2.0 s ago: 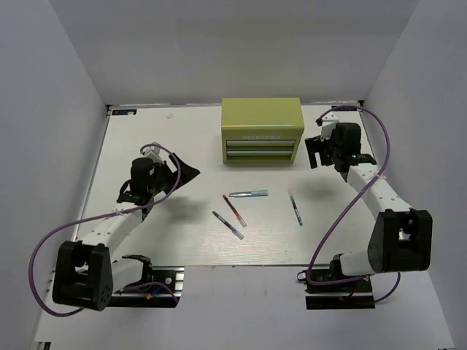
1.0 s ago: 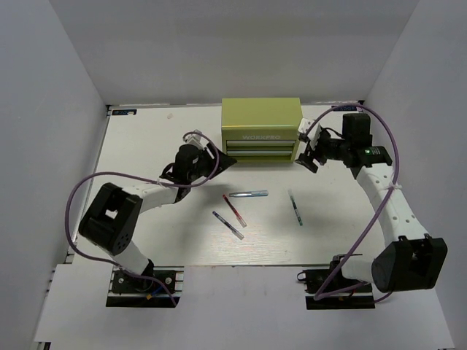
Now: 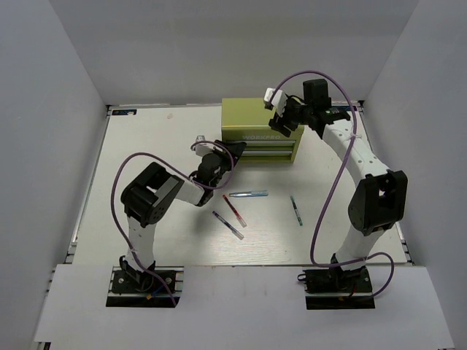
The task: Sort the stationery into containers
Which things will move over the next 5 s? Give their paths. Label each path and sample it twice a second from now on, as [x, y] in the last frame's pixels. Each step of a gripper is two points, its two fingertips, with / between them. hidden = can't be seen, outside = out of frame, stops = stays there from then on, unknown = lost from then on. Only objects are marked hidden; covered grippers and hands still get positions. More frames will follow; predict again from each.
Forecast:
light blue utility knife: [249, 194] [249, 194] [249, 194] [249, 194] [249, 194] [249, 194] [249, 194] [249, 194] hidden [247, 176] hidden
robot's left gripper: [240, 151]/[245, 143] [245, 148]/[248, 140] [253, 141]/[255, 135] [254, 142]/[255, 139] [255, 140]/[255, 139] [255, 142]/[256, 141] [256, 151]/[256, 150] [256, 157]/[257, 156] [252, 181]/[259, 170] [255, 187]/[265, 179] [258, 175]/[268, 174]
robot's right gripper: [272, 127]/[277, 110] [272, 131]/[276, 116] [273, 126]/[276, 114] [274, 130]/[276, 119] [274, 130]/[277, 119] [274, 130]/[276, 120] [274, 129]/[276, 120] [274, 130]/[277, 119] [273, 132]/[278, 116] [280, 141]/[285, 124] [290, 179]/[292, 162]

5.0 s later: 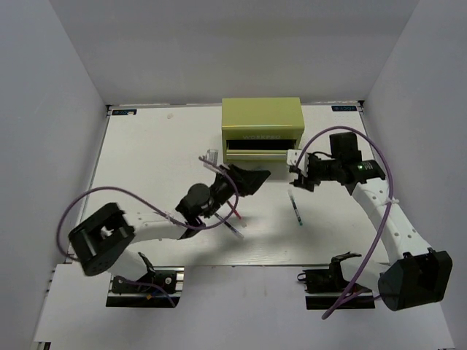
green pen: [296, 209] [296, 209] [296, 209] [296, 209] [295, 209] [292, 212] [281, 195] hidden hidden hidden hidden
robot's left gripper: [258, 171]/[269, 171] [208, 186]/[222, 182] [186, 207]/[204, 199] [199, 215]/[219, 207] [203, 214]/[222, 204] [205, 217]/[223, 207] [212, 227]/[228, 214] [218, 228]/[231, 214] [218, 230]/[230, 216] [221, 231]/[232, 219] [225, 230]/[231, 224]
robot's right gripper: [289, 182]/[291, 165] [281, 197]/[277, 183] [280, 197]/[279, 185] [293, 212]/[298, 200] [291, 214]/[297, 207] [291, 208]/[291, 208] [279, 172]/[279, 172] [272, 136]/[272, 136] [270, 142]/[270, 136] [269, 142]/[270, 135] [273, 157]/[275, 150]

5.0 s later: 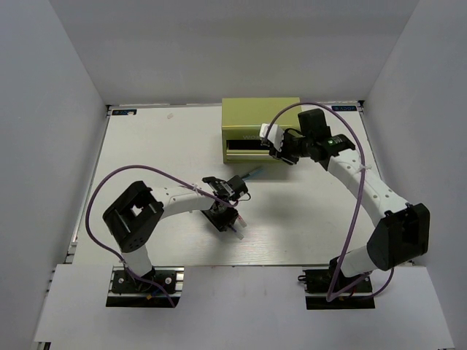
dark blue pen: [228, 225] [226, 227] [237, 197] [241, 153] hidden hidden hidden hidden hidden hidden hidden
robot's left gripper: [225, 229]/[231, 224] [226, 229]/[227, 228] [238, 201]/[239, 200] [251, 156]/[252, 157] [255, 133]/[255, 134] [257, 134]/[258, 137] [253, 124]/[261, 140] [203, 134]/[227, 142] [172, 189]/[192, 181] [170, 195]/[189, 185] [171, 196]/[189, 185]
robot's right gripper: [273, 157]/[275, 150] [274, 171]/[281, 148] [280, 181]/[290, 159] [284, 180]/[296, 159] [288, 182]/[300, 161] [289, 184]/[301, 163] [287, 186]/[298, 165] [266, 206]/[269, 188] [231, 206]/[236, 195] [230, 211]/[237, 201] [232, 212]/[232, 211]

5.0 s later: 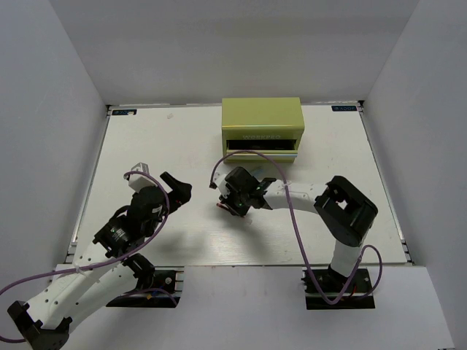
red pen: [234, 213] [246, 181] [257, 144] [258, 144] hidden hidden hidden hidden hidden hidden hidden
robot's left gripper: [171, 196]/[189, 185] [176, 200]/[195, 189] [186, 198]/[204, 189] [189, 197]/[207, 188] [193, 197]/[212, 189] [198, 196]/[217, 190] [201, 193]/[220, 189] [219, 183]/[234, 177] [241, 165]/[243, 163] [249, 150]/[253, 141] [247, 157]/[251, 149]
robot's right gripper: [232, 213]/[233, 212] [246, 182]/[246, 181] [257, 136]/[258, 135] [259, 138]/[259, 136] [259, 143]/[260, 142] [257, 156]/[257, 156] [259, 154]/[259, 154] [261, 145]/[261, 145] [262, 146]/[265, 130] [262, 140]/[267, 122] [265, 133]/[271, 116]

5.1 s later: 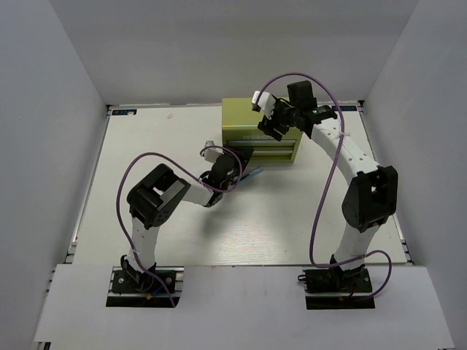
robot's left gripper: [247, 157]/[252, 149] [248, 156]/[252, 147] [250, 150]/[251, 146] [249, 157]/[250, 153] [250, 162]/[251, 158] [246, 165]/[252, 157] [248, 175]/[250, 175] [235, 181]/[244, 185] [235, 179]/[243, 183] [236, 175]/[245, 181] [242, 179]/[249, 184]
robot's right gripper: [265, 132]/[271, 116] [265, 132]/[271, 115] [266, 132]/[273, 116] [267, 131]/[273, 115] [267, 131]/[273, 115] [267, 132]/[273, 115] [268, 134]/[274, 117] [270, 135]/[277, 119] [272, 136]/[279, 119] stops

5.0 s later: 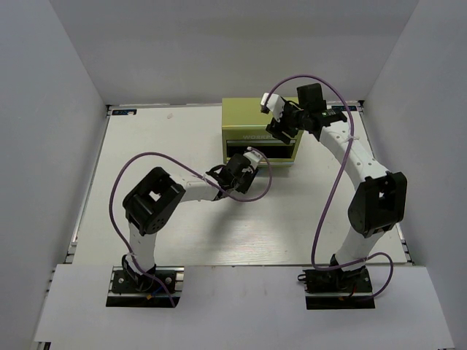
light blue utility knife: [247, 176] [245, 183] [243, 195] [251, 182] [258, 163] [256, 154] hidden hidden hidden hidden hidden
robot's left gripper: [242, 179]/[249, 184] [243, 187]/[245, 189] [233, 201]/[235, 203] [238, 189]/[239, 192] [252, 162]/[253, 165] [245, 156]/[247, 160] [242, 135]/[255, 152] [206, 172]/[227, 176] [190, 187]/[211, 184] [188, 192]/[209, 187] [189, 195]/[209, 190]
robot's right gripper: [274, 136]/[280, 120] [274, 137]/[281, 120] [276, 139]/[283, 122] [283, 145]/[291, 129] [293, 155]/[302, 141] [297, 155]/[307, 141] [295, 155]/[297, 149] [271, 174]/[271, 173] [262, 164]/[263, 162] [264, 156]/[265, 154] [255, 166]/[266, 145]

